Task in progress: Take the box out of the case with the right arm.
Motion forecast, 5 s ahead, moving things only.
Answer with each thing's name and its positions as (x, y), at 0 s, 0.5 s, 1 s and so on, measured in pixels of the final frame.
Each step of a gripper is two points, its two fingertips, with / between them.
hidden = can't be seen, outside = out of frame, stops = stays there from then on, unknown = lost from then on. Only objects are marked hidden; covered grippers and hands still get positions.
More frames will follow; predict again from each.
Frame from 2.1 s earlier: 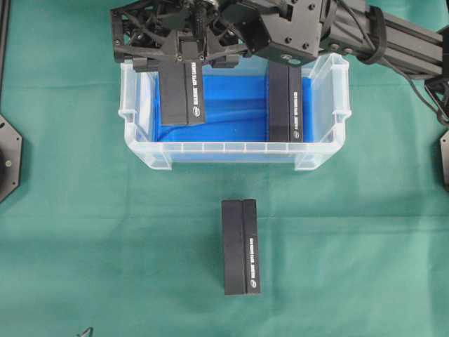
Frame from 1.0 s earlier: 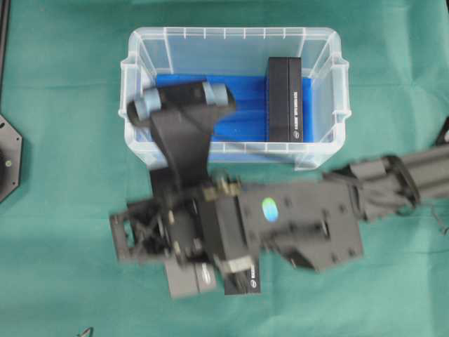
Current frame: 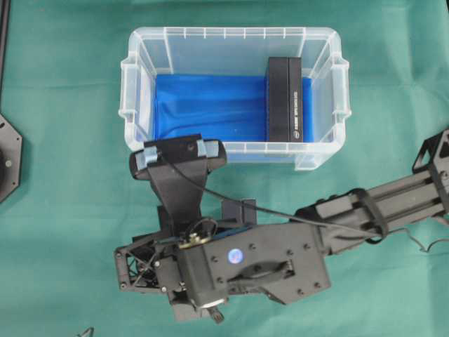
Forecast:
black camera box: (181, 260) (182, 258) (183, 255) (183, 250) (181, 246) stops
robot's right gripper: (160, 247)/(206, 244) (160, 249)/(199, 248) (163, 249)/(201, 249) (159, 245)/(208, 245) (159, 245)/(207, 245) (165, 222)/(219, 223) (169, 213)/(223, 213) (225, 203)/(281, 200) (323, 195)/(381, 194) (408, 184)/outside (397, 163)/outside

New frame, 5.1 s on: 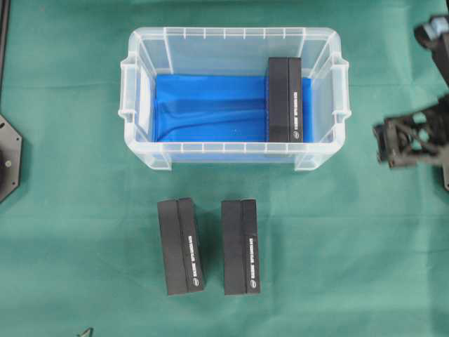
robot's right gripper: (391, 143)/(443, 142) (388, 77)/(438, 77) (390, 76)/(440, 75) (386, 76)/(436, 76) (304, 83)/(351, 80) (266, 85)/(313, 81) (269, 85)/(316, 81) (268, 86)/(315, 83) (267, 87)/(314, 84) (267, 86)/(314, 84) (264, 88)/(311, 85)

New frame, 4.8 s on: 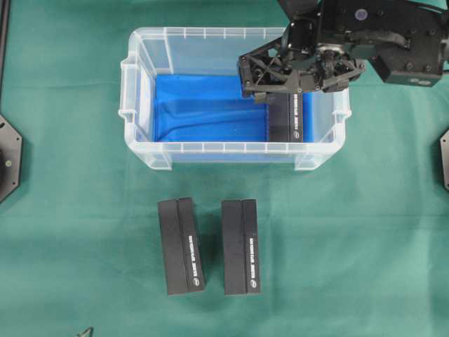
black camera box: (285, 101) (285, 101) (285, 101) (285, 101) (285, 101) (285, 102) (288, 101) (298, 92) (305, 78) (307, 74) (308, 73)
robot's right gripper: (265, 88)/(312, 85) (266, 92)/(312, 91) (266, 99)/(309, 99) (260, 102)/(302, 102) (267, 101)/(300, 103) (267, 101)/(301, 103) (271, 99)/(307, 100) (282, 75)/(322, 76) (289, 50)/(333, 51) (290, 47)/(335, 48) (291, 46)/(335, 48)

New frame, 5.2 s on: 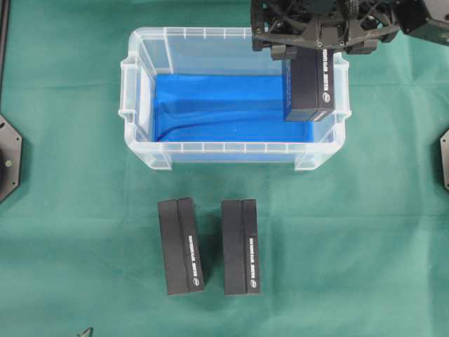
black camera box: (308, 73) (308, 73) (312, 107) (315, 181) (325, 225) (321, 238) (313, 245) (307, 248) (302, 249) stops
robot's right gripper: (291, 46)/(335, 48) (291, 47)/(335, 48) (290, 88)/(335, 86) (295, 162)/(341, 160) (309, 222)/(356, 220) (307, 224)/(353, 222) (299, 236)/(339, 236) (292, 240)/(327, 240) (290, 242)/(325, 244) (291, 238)/(339, 241) (285, 230)/(335, 232)

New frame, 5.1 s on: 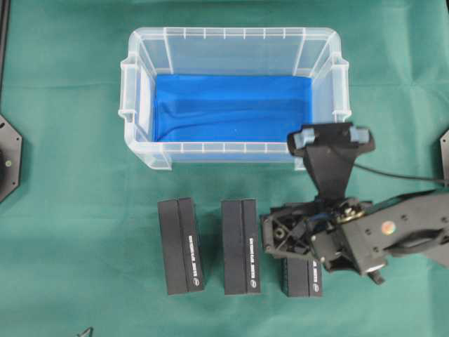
robot's right gripper: (288, 222)/(340, 224) (293, 210)/(349, 210) (340, 206)/(395, 209) (383, 206)/(437, 212) (382, 158)/(435, 161) (405, 101)/outside (406, 94)/outside stops

